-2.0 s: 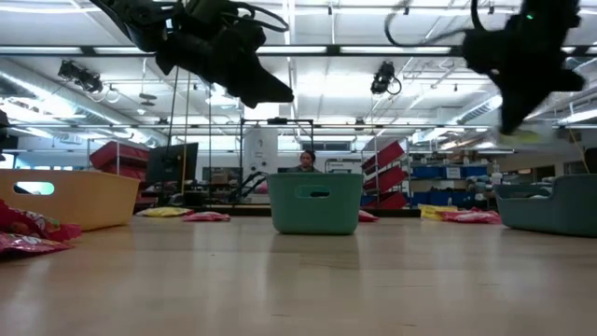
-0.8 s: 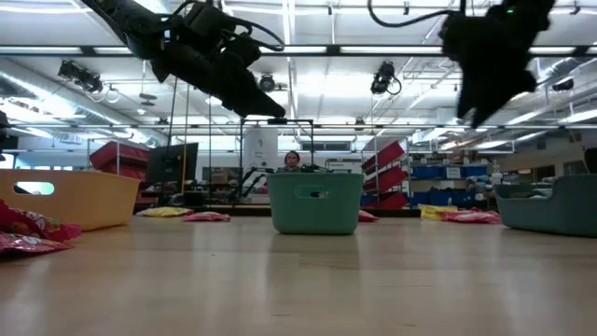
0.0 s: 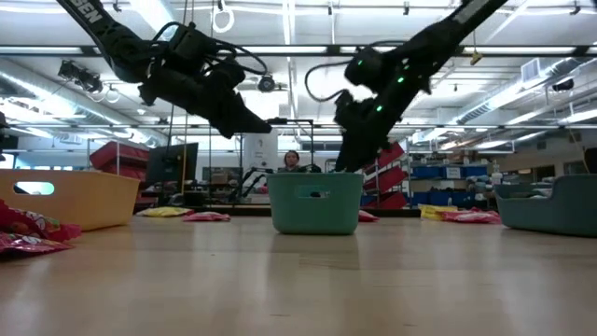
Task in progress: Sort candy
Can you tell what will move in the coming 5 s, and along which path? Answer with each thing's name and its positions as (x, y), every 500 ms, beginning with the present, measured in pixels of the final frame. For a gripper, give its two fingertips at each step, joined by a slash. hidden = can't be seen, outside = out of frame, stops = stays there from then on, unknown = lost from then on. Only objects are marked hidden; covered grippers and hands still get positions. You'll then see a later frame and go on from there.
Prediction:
yellow candy packet: hidden hidden hidden (327, 171) (318, 183) hidden hidden hidden hidden hidden hidden
robot's left gripper: (271, 130)/(271, 130) (269, 134)/(269, 134) (269, 135)/(269, 135) (266, 136)/(266, 136) (264, 138)/(264, 138) (262, 141)/(262, 141) (262, 142)/(262, 142) (263, 140)/(263, 140) (261, 103)/(261, 103) (256, 114)/(256, 114) (255, 121)/(255, 121)
robot's right gripper: (335, 169)/(344, 172) (323, 204)/(332, 203) (331, 207)/(334, 207) (323, 144)/(324, 145) (321, 185)/(322, 186) (322, 187)/(325, 187) (320, 194)/(320, 194) (322, 202)/(322, 202) (327, 142)/(327, 142) (386, 161)/(388, 161) (408, 191)/(416, 190)

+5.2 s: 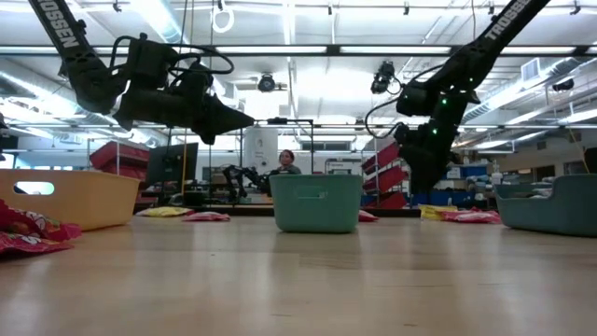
yellow candy packet: (437, 212) (439, 212) (440, 212) (440, 213) (440, 214) (436, 214) (434, 214) (430, 211) (364, 148) (338, 162) (319, 187)
robot's left gripper: (255, 122)/(255, 122) (254, 122)/(254, 122) (254, 125)/(254, 125) (254, 125)/(254, 125) (253, 130)/(253, 130) (253, 131)/(253, 131) (251, 136)/(251, 136) stops
robot's right gripper: (412, 193)/(422, 192) (419, 206)/(425, 203) (423, 202)/(423, 202) (425, 195)/(428, 194) (424, 213)/(428, 210) (401, 184)/(401, 184) (416, 205)/(421, 203) (416, 205)/(416, 205) (352, 135)/(352, 135) (327, 143)/(327, 143) (305, 171)/(308, 173)

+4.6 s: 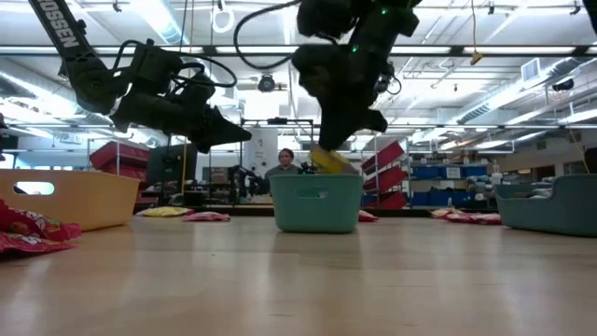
yellow candy packet: (333, 164) (315, 192) hidden hidden (315, 203) stops
yellow candy packet: (447, 214) (447, 214) (447, 214) (447, 214) (447, 214) (447, 214) (447, 214) (447, 214) (445, 214) (434, 214) (427, 214)
robot's left gripper: (252, 137)/(252, 137) (251, 138)/(251, 138) (250, 142)/(250, 142) (249, 144)/(249, 144) (249, 146)/(249, 146) (247, 150)/(247, 150) stops
robot's right gripper: (323, 153)/(323, 153) (300, 167)/(306, 171) (308, 193)/(309, 194) (300, 147)/(303, 150) (388, 144)/(400, 142) (420, 183)/(437, 181) (419, 188)/(430, 187) (411, 200)/(424, 198) (428, 215)/(436, 211) (416, 205)/(416, 205) (378, 159)/(378, 159)

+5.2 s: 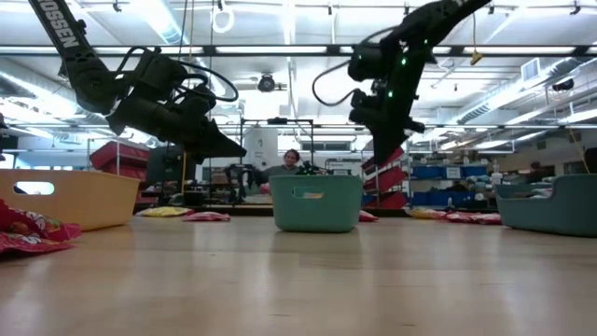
yellow candy packet: (425, 214) (425, 214) (430, 212) (383, 173) (334, 180) (319, 194) stops
robot's left gripper: (246, 154)/(246, 154) (243, 160)/(243, 160) (244, 160)/(244, 160) (243, 161)/(243, 161) (245, 157)/(245, 157) (245, 158)/(245, 158) (244, 159)/(244, 159) (258, 147)/(258, 147) (278, 171)/(278, 171) (288, 206)/(291, 204) (289, 211)/(294, 210)
robot's right gripper: (377, 164)/(379, 164) (398, 205)/(409, 199) (416, 216)/(417, 216) (369, 162)/(369, 162) (315, 156)/(315, 156) (311, 173)/(316, 171) (317, 181)/(317, 181) (310, 154)/(310, 154) (338, 114)/(338, 114) (344, 121)/(344, 121) (342, 120)/(342, 120)

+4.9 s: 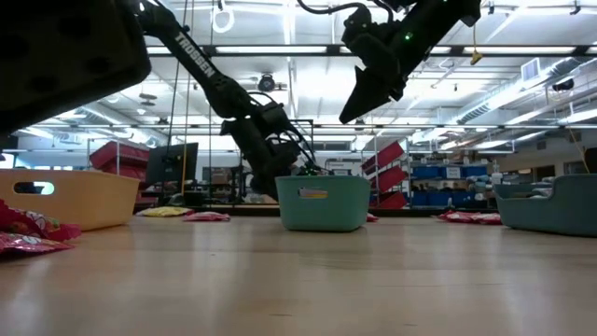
yellow candy packet: hidden hidden hidden (313, 138) (321, 144) (320, 161) (318, 177) (317, 194) stops
robot's left gripper: (290, 207)/(295, 206) (288, 217)/(291, 217) (287, 192)/(287, 192) (290, 138)/(290, 138) (295, 150)/(295, 150) (309, 177)/(308, 177) (323, 164)/(318, 169) (298, 176)/(297, 176) (228, 188)/(228, 188) (186, 195)/(190, 198) (175, 211)/(181, 217)
robot's right gripper: (343, 120)/(343, 120) (342, 120)/(343, 120) (346, 123)/(346, 123) (388, 113)/(388, 113) (393, 121)/(393, 121) (391, 121)/(391, 121) (391, 121)/(391, 121) (390, 120)/(390, 120) (387, 118)/(387, 118) (384, 114)/(384, 114) (384, 114)/(384, 114)

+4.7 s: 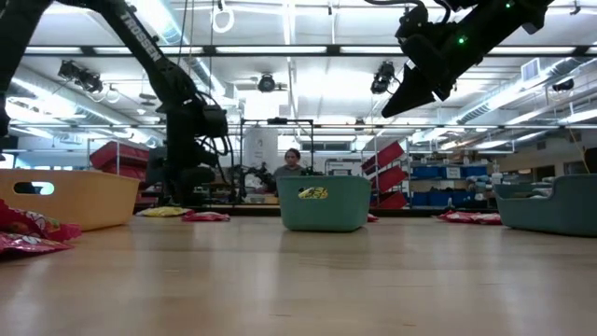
yellow candy packet: (168, 212) (167, 212) (166, 212) (164, 212) (163, 212) (169, 213) (168, 213) (205, 189) (242, 166) (299, 147) (328, 189)
robot's left gripper: (177, 203)/(183, 207) (177, 213)/(180, 216) (179, 210)/(179, 211) (166, 211)/(169, 217) (180, 213)/(180, 213) (177, 203)/(178, 204) (169, 213)/(171, 218) (173, 210)/(173, 210) (246, 159)/(246, 159) (308, 134)/(308, 134) (331, 177)/(332, 176)
robot's right gripper: (384, 114)/(384, 114) (384, 114)/(384, 114) (384, 114)/(384, 114) (384, 114)/(384, 114) (383, 114)/(383, 114) (384, 115)/(384, 115) (384, 115)/(384, 115) (384, 115)/(384, 115) (393, 126)/(393, 126) stops

